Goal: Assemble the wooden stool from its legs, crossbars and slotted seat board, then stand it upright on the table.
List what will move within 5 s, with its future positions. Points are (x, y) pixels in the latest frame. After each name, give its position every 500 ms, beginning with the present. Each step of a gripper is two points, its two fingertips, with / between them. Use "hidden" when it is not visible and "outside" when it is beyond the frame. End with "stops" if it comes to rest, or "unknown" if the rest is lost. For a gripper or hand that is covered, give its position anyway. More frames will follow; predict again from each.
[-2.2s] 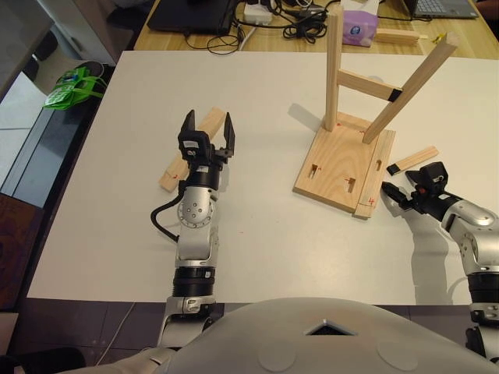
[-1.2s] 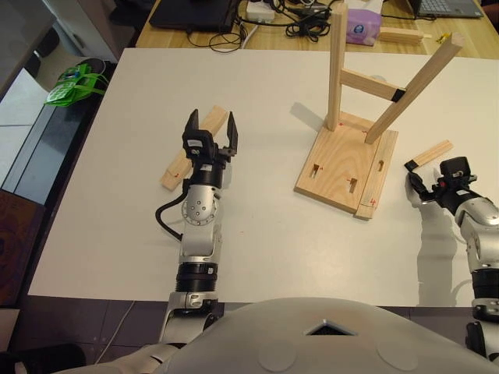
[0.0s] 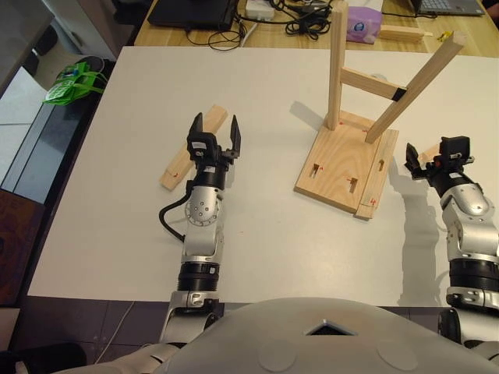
short wooden crossbar with black tape: (429, 156) (432, 156) (438, 159) (443, 162) (441, 162) (445, 146) (451, 122) hidden hidden (366, 4) (369, 3)
left gripper: (200, 112)/(235, 115) (200, 113)/(234, 115) (198, 117)/(232, 118) (197, 120)/(231, 120) (198, 118)/(231, 119) (183, 98)/(220, 98) (161, 69)/(203, 69) outside outside outside outside
right gripper: (408, 143)/(442, 139) (409, 154)/(441, 149) (418, 166)/(448, 164) (426, 172)/(454, 176) (429, 172)/(448, 175) (437, 160)/(450, 162) (441, 139)/(456, 143) outside (393, 9)/(424, 0) (359, 21)/(388, 0) (361, 16)/(389, 0)

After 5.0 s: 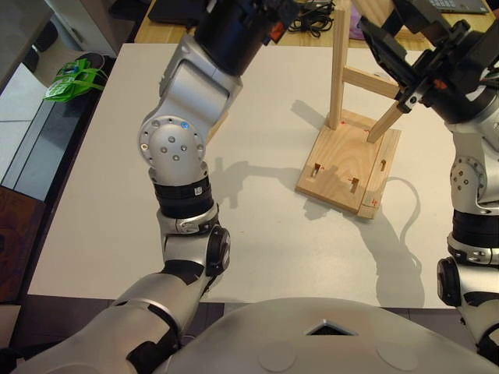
short wooden crossbar with black tape: (369, 3) (379, 5) (280, 50) (196, 90) (177, 107) (187, 113) (183, 115) (191, 121) (226, 126) (259, 131) (289, 137)
wooden leg marked 3: (195, 147) hidden hidden (195, 147) (195, 147) (193, 146) (194, 146) (200, 149) (231, 156) (260, 161) (285, 164)
left gripper: outside outside outside (180, 57)/(190, 58) (165, 79)/(175, 82) (179, 86)/(188, 89) (173, 88)/(182, 91) (183, 96)/(192, 99) (219, 101)/(229, 103) (255, 106)/(265, 108) (292, 113)/(299, 116)
right gripper: (361, 16)/(389, 0) (353, 36)/(405, 0) (372, 139)/(402, 100) (386, 222)/(398, 180) (378, 220)/(391, 178) (375, 217)/(389, 175) (375, 217)/(389, 175) (372, 214)/(386, 171) (366, 210)/(381, 168) (361, 207)/(377, 165) (358, 204)/(375, 161)

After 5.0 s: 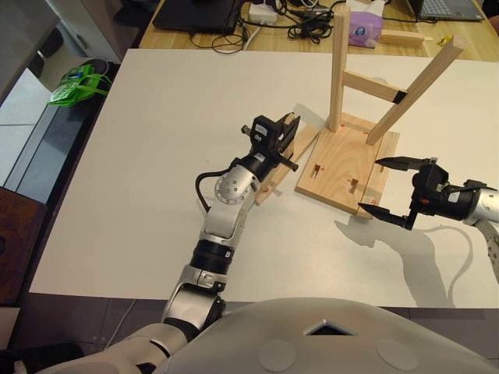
short wooden crossbar with black tape: (289, 137) (287, 136) (286, 136) (288, 136) (291, 136) (290, 135) (290, 134) (293, 135) (289, 132) (262, 97) (253, 51)
wooden leg marked 3: (285, 164) (284, 164) (284, 164) (286, 163) (288, 163) (288, 161) (287, 160) (293, 161) (289, 158) (262, 114) (252, 69)
left gripper: (292, 113)/(299, 116) (279, 50)/(307, 52) (273, 6)/(315, 7) (291, 35)/(322, 41) (310, 65)/(330, 75) (289, 113)/(309, 125) (269, 162)/(288, 175) (271, 176)/(288, 189) (266, 176)/(282, 184) (238, 146)/(259, 153) (230, 108)/(254, 118)
right gripper: (358, 204)/(375, 161) (356, 202)/(374, 160) (353, 200)/(372, 159) (350, 200)/(368, 160) (346, 201)/(364, 161) (350, 202)/(369, 162) (353, 203)/(373, 164) (350, 203)/(370, 164) (361, 176)/(390, 138) (361, 161)/(385, 130) (304, 131)/(318, 113)

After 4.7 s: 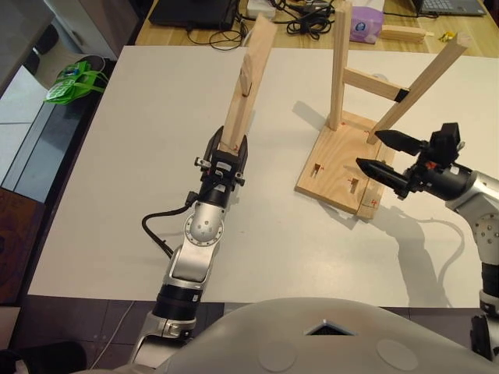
short wooden crossbar with black tape: (246, 75) (258, 35) (285, 46) (309, 57) (334, 69) (309, 116) (285, 164) (280, 169) (275, 175) (274, 174) (288, 136)
wooden leg marked 3: (246, 86) (256, 58) (282, 62) (311, 60) (340, 58) (315, 70) (289, 82) (282, 90) (275, 97) (274, 96) (267, 74)
left gripper: (222, 126)/(246, 135) (235, 96)/(260, 107) (236, 102)/(262, 116) (189, 115)/(217, 132) (141, 128)/(172, 149) (203, 83)/(221, 112) (266, 37)/(271, 75) (281, 43)/(283, 72) (296, 49)/(296, 70) (296, 51)/(297, 65) (269, 19)/(281, 28)
right gripper: (356, 160)/(375, 132) (270, 112)/(280, 100) (261, 92)/(274, 88) (293, 97)/(304, 87) (326, 101)/(334, 86) (303, 125)/(312, 108) (281, 149)/(290, 131) (280, 154)/(288, 136) (279, 158)/(285, 140) (278, 157)/(284, 140) (309, 178)/(316, 147)

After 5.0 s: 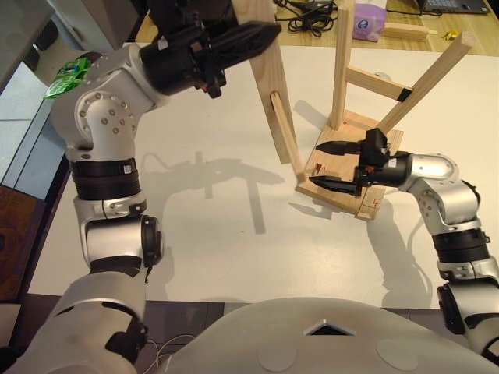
short wooden crossbar with black tape: (288, 136) (307, 135) (327, 134) (336, 126) (337, 122) (339, 144) (356, 161) (366, 171) (332, 147) (314, 133) (307, 124)
wooden leg marked 3: (267, 74) (275, 97) (282, 121) (288, 114) (295, 100) (312, 100) (331, 118) (340, 128) (299, 113) (276, 105) (265, 101)
wooden leg marked 4: (377, 174) (380, 174) (382, 175) (384, 177) (389, 178) (391, 178) (407, 194) (412, 201) stops
slotted seat board with two legs and a crossbar attached: (363, 125) (364, 124) (365, 124) (367, 123) (372, 122) (373, 123) (398, 145) (408, 151) (368, 123) (344, 106) (330, 97)
left gripper: (269, 19)/(281, 28) (264, 49)/(279, 52) (259, 79)/(277, 77) (268, 74)/(287, 69) (282, 60)/(301, 56) (313, 60)/(333, 69) (331, 84)/(349, 94) (341, 96)/(359, 105) (292, 85)/(312, 88) (261, 83)/(286, 86) (242, 87)/(275, 94)
right gripper: (309, 178)/(316, 147) (338, 179)/(350, 149) (368, 181)/(385, 151) (368, 180)/(387, 151) (358, 178)/(377, 150) (353, 175)/(372, 148) (352, 173)/(371, 147) (353, 170)/(373, 144) (360, 164)/(382, 138) (362, 161)/(386, 135) (361, 159)/(386, 135)

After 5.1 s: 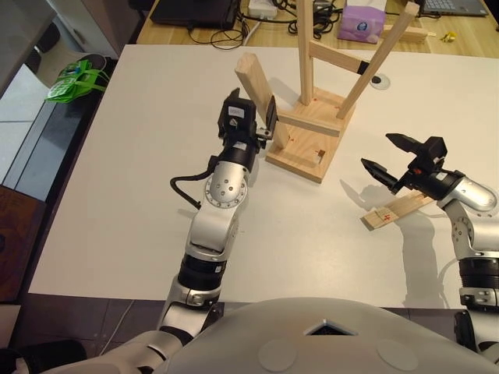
wooden leg marked 4: (412, 200) (412, 200) (412, 200) (412, 200) (423, 210) (398, 187) (377, 181) (373, 182) (378, 184) (387, 180) (385, 163)
left gripper: (239, 88)/(273, 95) (210, 113)/(246, 118) (181, 139)/(218, 140) (264, 176)/(293, 196) (281, 180)/(309, 209) (320, 179)/(344, 213) (327, 168)/(350, 203) (339, 178)/(349, 201) (345, 176)/(349, 189) (339, 161)/(346, 173) (321, 172)/(340, 188)
right gripper: (361, 159)/(386, 135) (400, 188)/(405, 158) (440, 217)/(424, 182) (399, 235)/(384, 203) (409, 235)/(395, 211) (367, 203)/(363, 185) (344, 198)/(339, 178) (340, 198)/(337, 179) (346, 197)/(342, 178) (352, 191)/(350, 172) (349, 179)/(347, 158)

